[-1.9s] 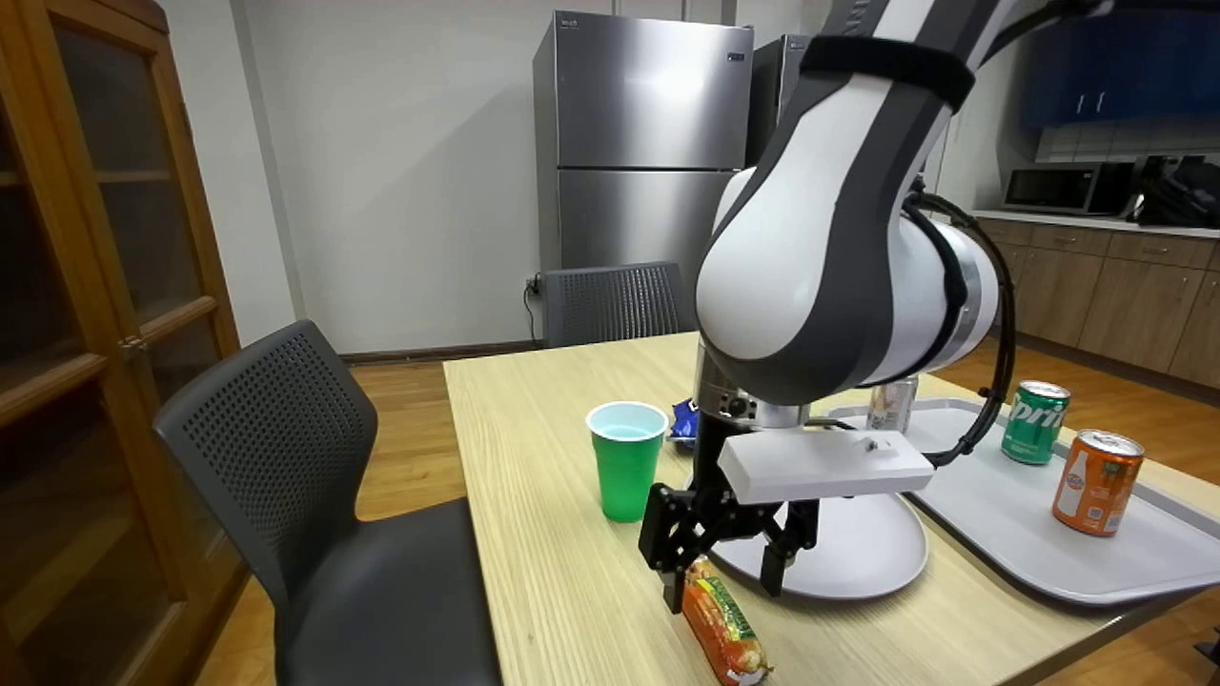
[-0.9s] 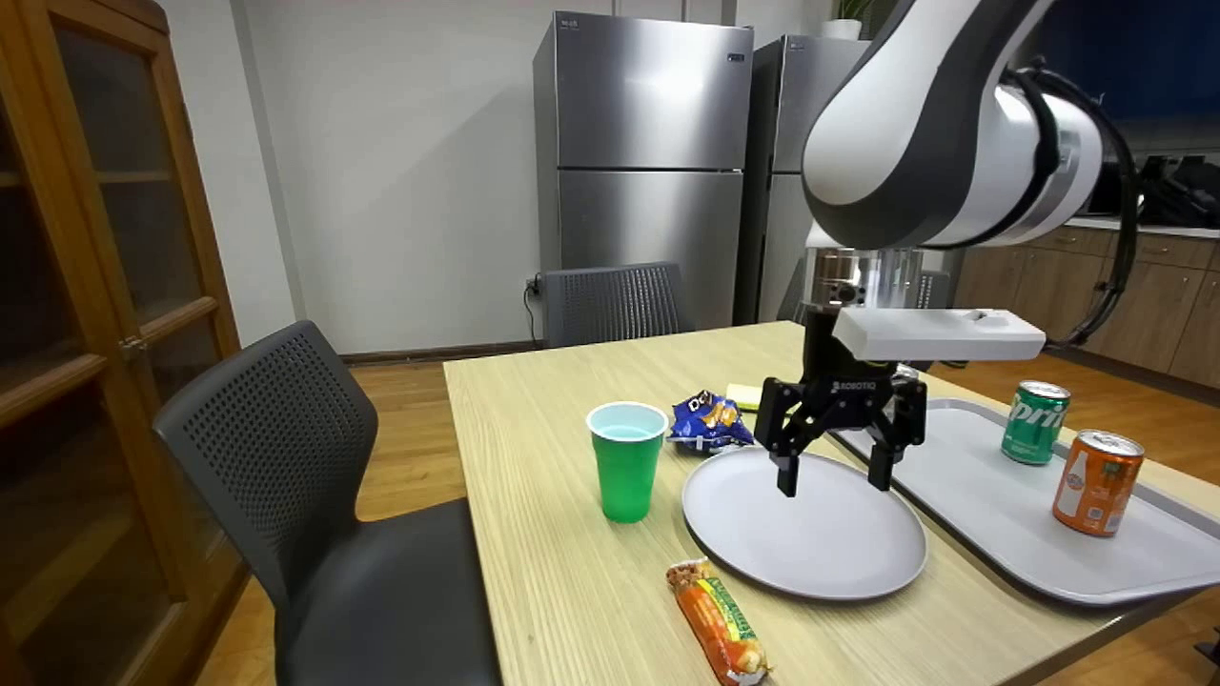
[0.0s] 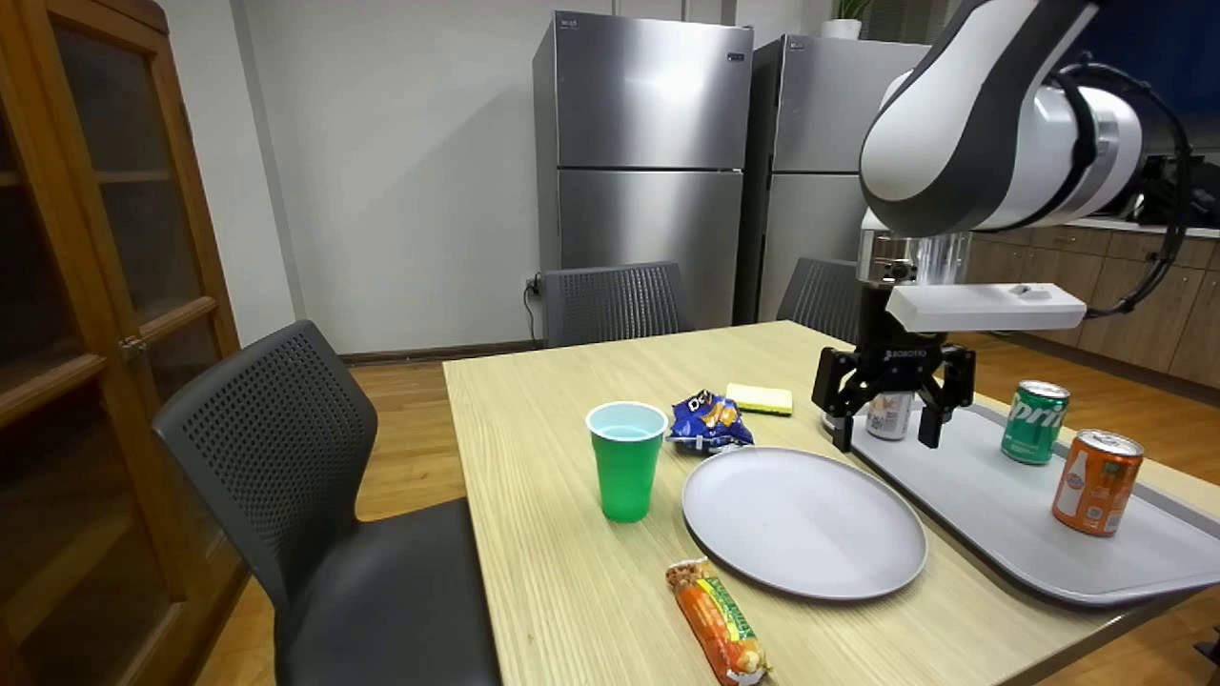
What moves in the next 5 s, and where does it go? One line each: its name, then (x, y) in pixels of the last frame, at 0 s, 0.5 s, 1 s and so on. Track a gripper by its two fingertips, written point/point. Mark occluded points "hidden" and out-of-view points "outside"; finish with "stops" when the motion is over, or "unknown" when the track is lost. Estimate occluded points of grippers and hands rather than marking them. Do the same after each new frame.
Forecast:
gripper: (922, 442)/(846, 449) (922, 442)/(846, 449) (921, 428)/(847, 436) (938, 370)/(868, 374) (935, 359)/(869, 361) (920, 364)/(858, 365) (919, 366)/(859, 369) (920, 368)/(861, 371) (929, 378)/(869, 382) (928, 383)/(868, 387) (920, 389)/(874, 392)

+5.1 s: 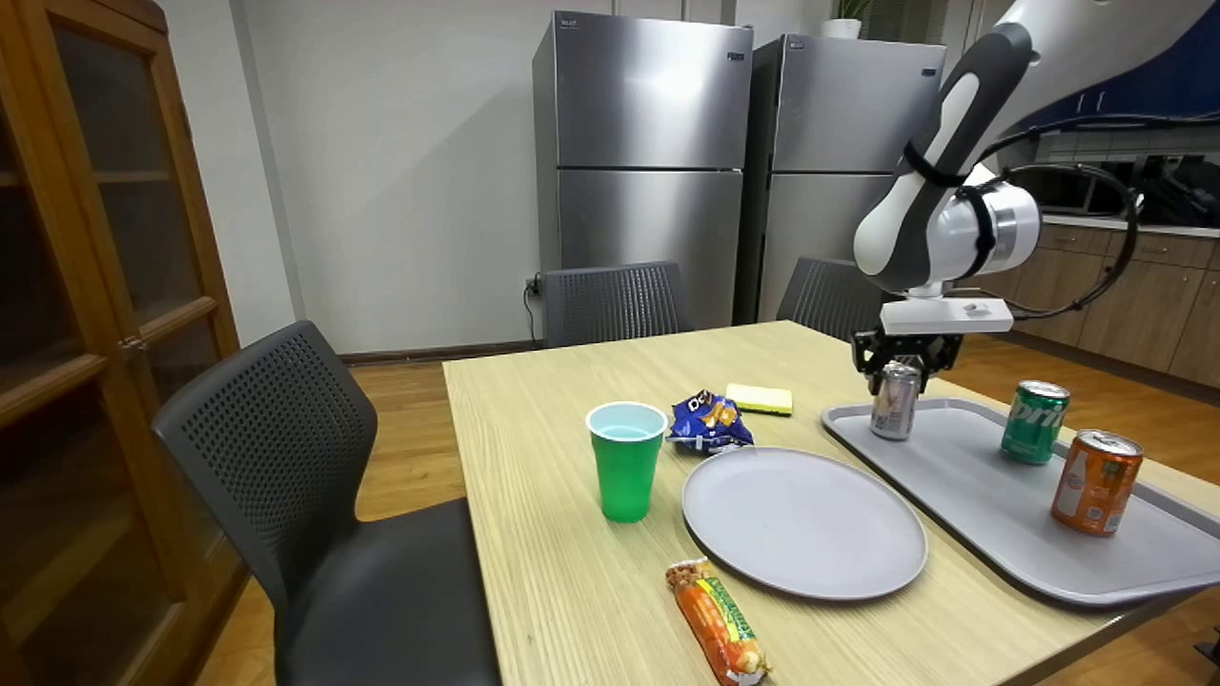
silver soda can: (896, 402) (891, 398) (870, 373) (839, 379) (804, 398) (789, 409) (780, 419) (779, 432) (785, 446) (778, 452) (765, 453)
gripper: (918, 390)/(875, 392) (912, 389)/(872, 392) (889, 364)/(850, 366) (858, 366)/(820, 369) (818, 383)/(781, 387) (805, 393)/(770, 401) (790, 399)/(758, 410) (789, 408)/(760, 423) (797, 424)/(768, 441) (790, 428)/(761, 445) (773, 429)/(744, 447)

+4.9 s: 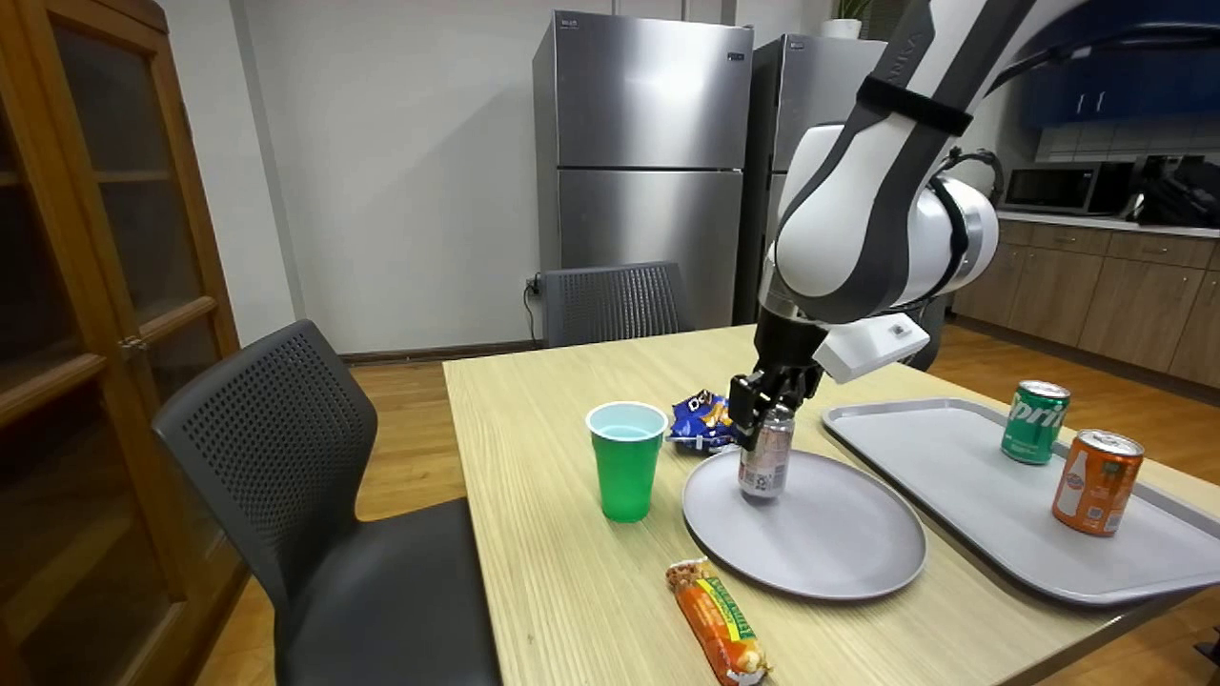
gripper: (776, 428)/(747, 446) (771, 432)/(742, 450) (776, 418)/(733, 444) (772, 390)/(727, 411) (792, 366)/(745, 384) (795, 359)/(747, 376) (809, 358)/(761, 374) (841, 349)/(791, 363) (892, 346)/(837, 356) (940, 353)/(879, 357) (997, 356)/(930, 357)

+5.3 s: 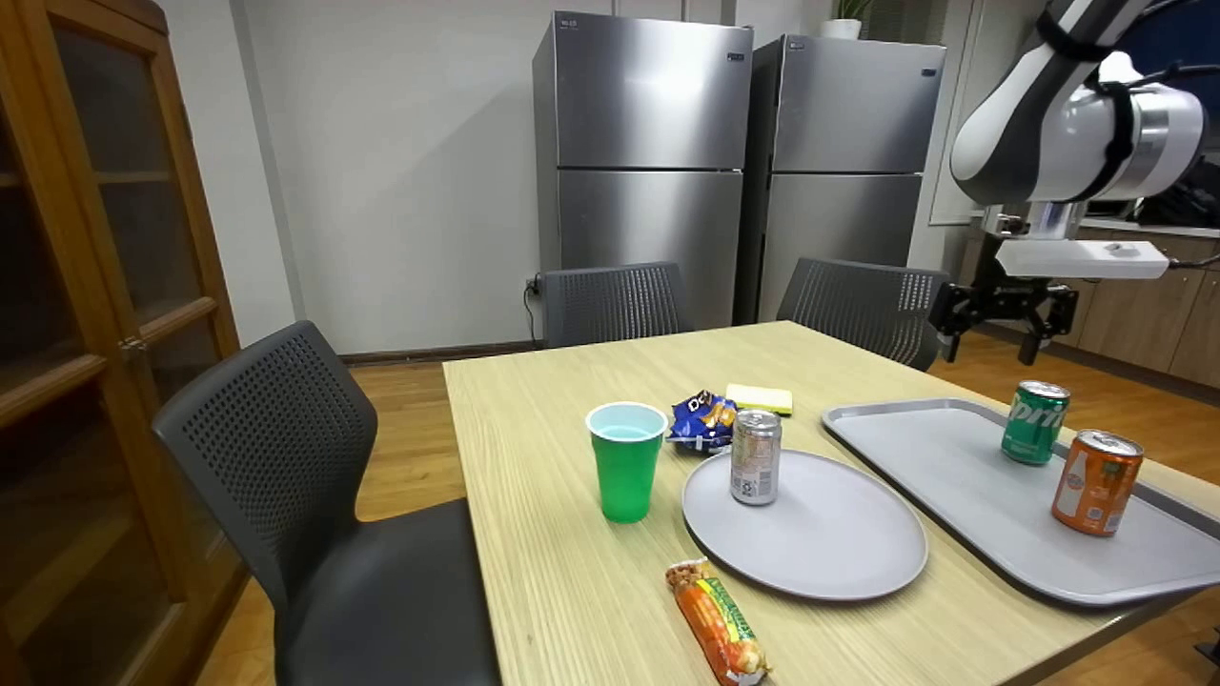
green Sprite can: (1033, 423) (1033, 423) (1033, 423) (1033, 423) (1033, 423) (1033, 423) (1032, 423) (1026, 419) (997, 404) (958, 385) (911, 394)
gripper: (1021, 360)/(952, 361) (1053, 361)/(979, 360) (1085, 362)/(1008, 360) (1090, 379)/(1012, 376) (1082, 388)/(1007, 386) (1079, 394)/(1005, 393) (1071, 396)/(1008, 394) (1062, 397)/(1013, 396) (1033, 378)/(986, 377) (986, 363)/(942, 362) (929, 365)/(889, 366)

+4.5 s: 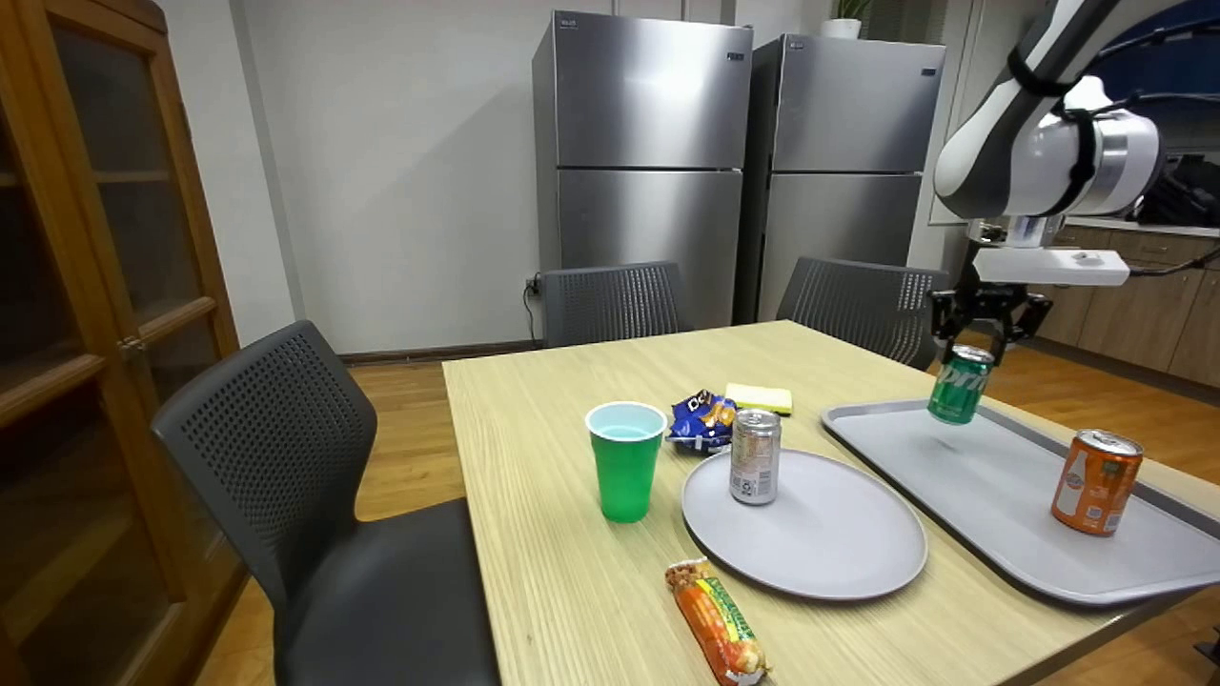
green Sprite can: (961, 385) (914, 394) (867, 402) (841, 421) (845, 446) (846, 468) (832, 485) (813, 500) (799, 510) (789, 516) (785, 518)
gripper: (989, 363)/(946, 362) (933, 364)/(893, 365) (885, 371)/(848, 374) (860, 389)/(826, 396) (863, 410)/(832, 421) (863, 425)/(835, 442) (845, 434)/(822, 456) (820, 446)/(798, 471) (811, 469)/(790, 495) (799, 467)/(778, 494) (797, 456)/(769, 494)

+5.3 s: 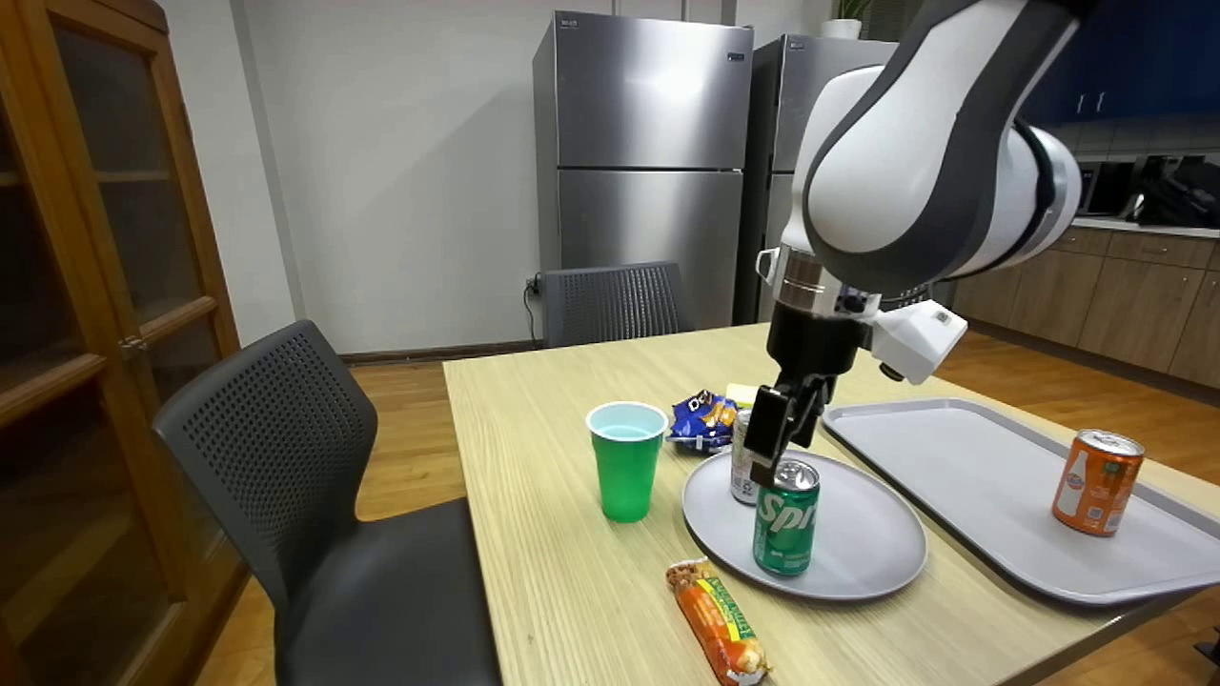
gripper: (795, 443)/(765, 482) (795, 401)/(760, 430) (826, 360)/(789, 381) (881, 338)/(838, 353) (916, 342)/(864, 356) (916, 342)/(864, 356) (920, 347)/(867, 360) (959, 357)/(901, 368) (1016, 358)/(951, 364) (1082, 367)/(1008, 369) (1142, 371)/(1061, 372)

